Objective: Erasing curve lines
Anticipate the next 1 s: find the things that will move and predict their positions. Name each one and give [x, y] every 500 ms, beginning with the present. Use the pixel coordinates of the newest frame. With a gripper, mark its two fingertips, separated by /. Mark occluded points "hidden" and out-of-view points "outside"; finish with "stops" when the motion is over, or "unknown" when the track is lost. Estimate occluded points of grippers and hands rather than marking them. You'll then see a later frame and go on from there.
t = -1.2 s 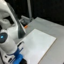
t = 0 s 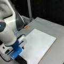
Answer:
gripper: [15, 56]/[23, 49] [17, 49]/[25, 43] [25, 42]/[32, 37]

